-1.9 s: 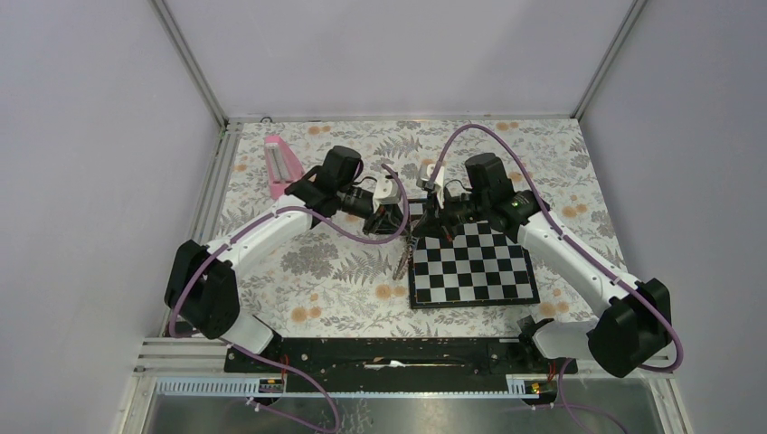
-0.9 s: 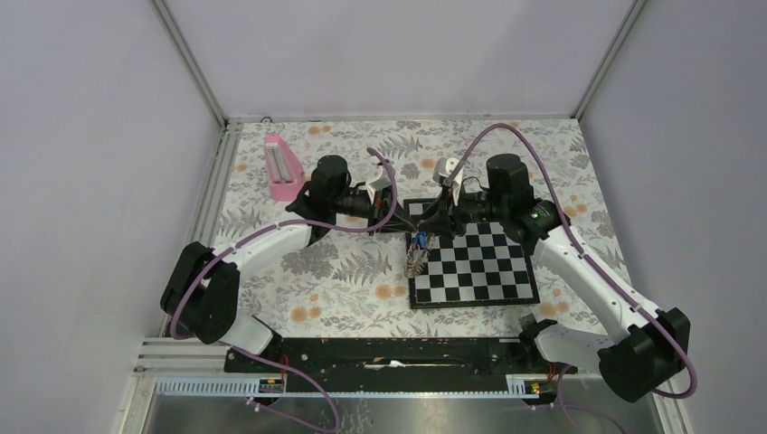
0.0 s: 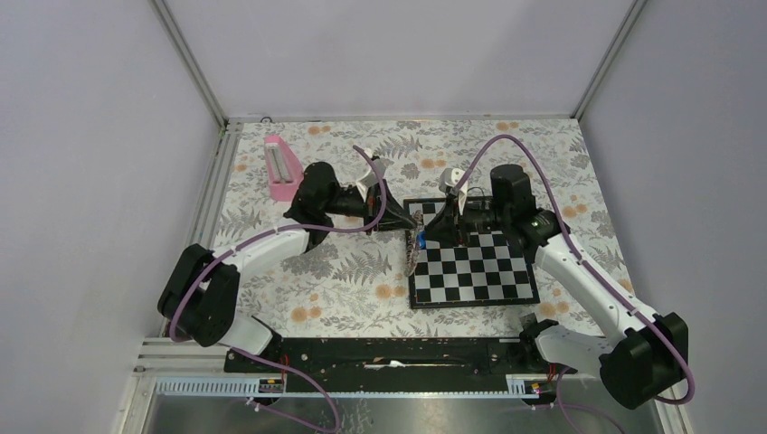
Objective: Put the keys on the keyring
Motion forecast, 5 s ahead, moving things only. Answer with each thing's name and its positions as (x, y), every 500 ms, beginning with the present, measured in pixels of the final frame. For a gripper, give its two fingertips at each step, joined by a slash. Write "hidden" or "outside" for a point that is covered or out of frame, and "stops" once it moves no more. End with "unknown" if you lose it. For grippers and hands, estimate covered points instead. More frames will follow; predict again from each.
large metal keyring with hanging rings: (415, 245) (416, 245) (417, 244) (413, 245) (413, 246) (417, 247) (423, 248) (421, 247) (419, 245) (420, 240) (415, 227)
blue-headed key: (421, 239) (422, 233) (422, 231) (422, 234) (421, 237) (424, 237) (426, 238) (427, 239) (424, 235) (425, 226) (423, 221)
robot's left gripper: (417, 224)/(417, 224) (416, 219)/(416, 219) (415, 222)/(415, 222) (415, 222)/(415, 222) (415, 222)/(415, 222) (418, 205)/(417, 217) (422, 222)/(421, 230) (422, 227)/(422, 227) (423, 219)/(423, 219) (418, 214)/(418, 214) (416, 208)/(416, 208)
robot's right gripper: (422, 235)/(423, 231) (420, 235)/(422, 227) (423, 221)/(426, 209) (419, 222)/(421, 214) (418, 221)/(418, 221) (422, 223)/(422, 223) (425, 228)/(425, 228) (424, 228)/(424, 228) (422, 228)/(428, 210) (423, 212)/(429, 197) (424, 211)/(427, 200)

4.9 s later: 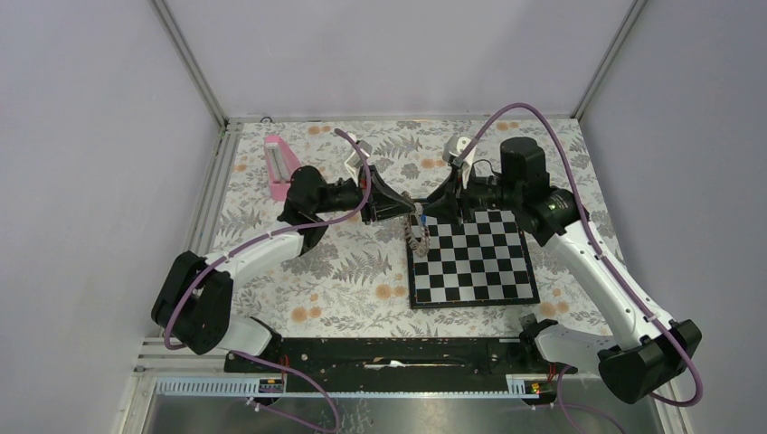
large metal keyring with hanging rings: (415, 227) (416, 230) (414, 237) (415, 233) (416, 235) (416, 237) (416, 237) stops
robot's right gripper: (424, 210)/(427, 199) (425, 213)/(425, 210) (422, 219)/(422, 219) (418, 224)/(420, 215) (422, 217)/(424, 210) (419, 214)/(420, 211) (418, 216)/(420, 209) (423, 215)/(425, 208) (419, 220)/(420, 214) stops

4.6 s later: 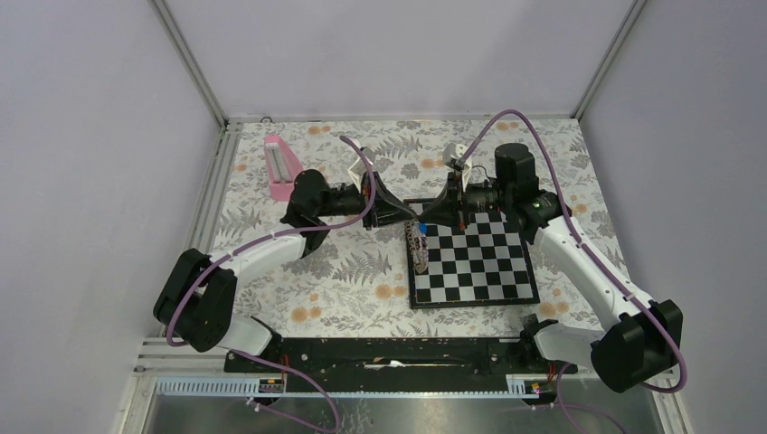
blue-headed key: (422, 228) (423, 233) (427, 235) (427, 236) (428, 236) (428, 240) (429, 238) (427, 239) (432, 243) (437, 240) (439, 239)
robot's left gripper: (416, 215)/(416, 215) (417, 202)/(418, 218) (419, 218)/(419, 229) (422, 225)/(422, 230) (423, 227)/(423, 227) (424, 229)/(424, 229) (424, 228)/(424, 228) (424, 228)/(424, 228) (423, 228)/(423, 228) (424, 217)/(424, 225) (425, 228)/(425, 235)
robot's right gripper: (420, 218)/(420, 218) (421, 222)/(421, 222) (424, 227)/(424, 227) (423, 227)/(423, 227) (424, 227)/(424, 227) (430, 227)/(433, 215) (429, 239)/(431, 225) (427, 236)/(429, 226) (424, 232)/(424, 232) stops

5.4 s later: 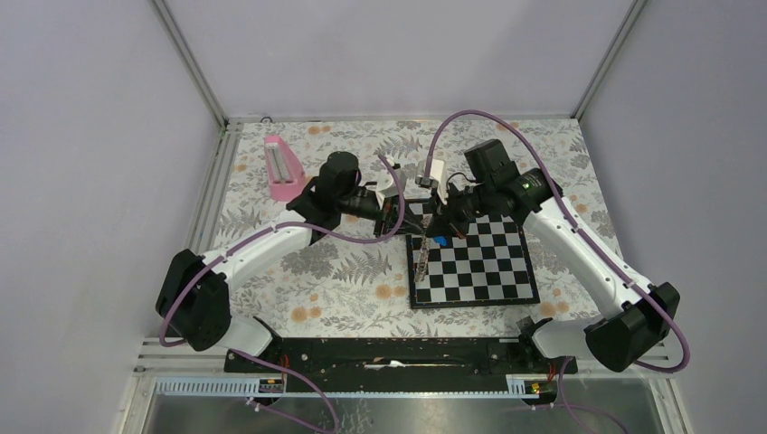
robot's left gripper: (426, 230)/(425, 232) (427, 228)/(427, 228) (428, 229)/(428, 229) (429, 225)/(429, 225) (430, 216)/(430, 216) (429, 222)/(429, 222) (429, 223)/(429, 223) (428, 222)/(428, 227) (426, 221)/(425, 235) (430, 228)/(429, 232) (431, 230)/(431, 230)
robot's right gripper: (427, 234)/(427, 234) (430, 235)/(431, 228) (432, 237)/(434, 229) (431, 232)/(431, 232) (430, 228)/(431, 223) (436, 223)/(439, 216) (430, 227)/(431, 224) (432, 228)/(432, 228) stops

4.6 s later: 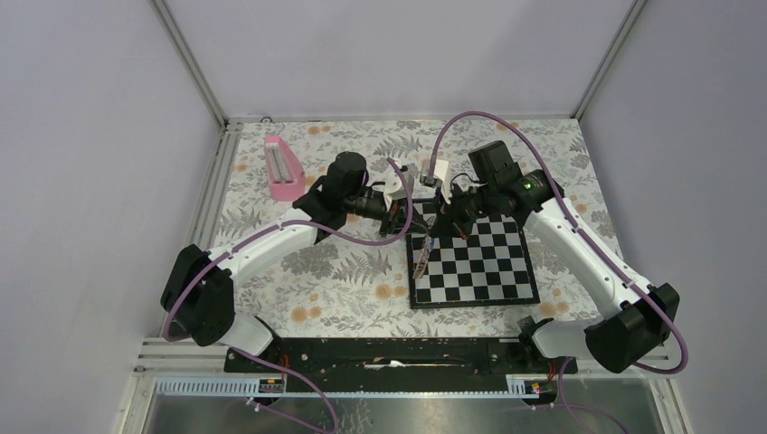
robot's left gripper: (430, 229)/(430, 231) (431, 231)/(431, 231) (433, 228)/(433, 228) (433, 223)/(433, 223) (434, 215)/(434, 215) (433, 213)/(433, 213) (430, 221)/(430, 221) (429, 227)/(429, 227) (429, 226)/(429, 226) (430, 222)/(429, 229) (432, 223)/(431, 234)
robot's right gripper: (431, 234)/(431, 234) (432, 236)/(433, 230) (434, 236)/(435, 234) (434, 231)/(434, 231) (435, 226)/(435, 226) (436, 232)/(438, 226) (436, 230)/(439, 221) (430, 233)/(431, 226) (429, 230)/(429, 229) (433, 232)/(433, 232) (434, 237)/(434, 237)

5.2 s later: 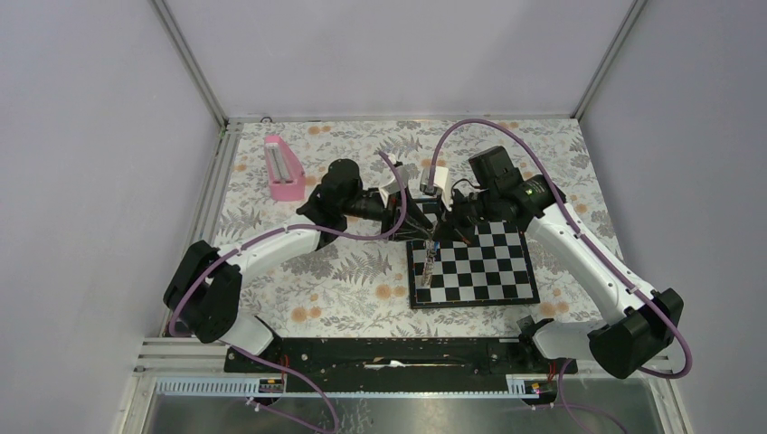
blue-headed key: (436, 245) (435, 243) (435, 241) (434, 239) (434, 237) (435, 231) (436, 228) (435, 229) (432, 234) stops
robot's left gripper: (434, 226)/(432, 236) (433, 231)/(432, 236) (433, 233)/(433, 234) (433, 232)/(433, 232) (432, 230)/(432, 230) (433, 220)/(433, 220) (434, 216)/(434, 216) (432, 217)/(432, 217) (430, 224)/(430, 224) (430, 225)/(430, 225) (432, 211)/(432, 222)
robot's right gripper: (434, 238)/(434, 238) (434, 238)/(434, 238) (433, 238)/(433, 238) (435, 238)/(436, 231) (436, 238)/(437, 231) (434, 232)/(434, 232) (433, 233)/(437, 223) (440, 228)/(443, 220) (434, 230)/(436, 222) stops

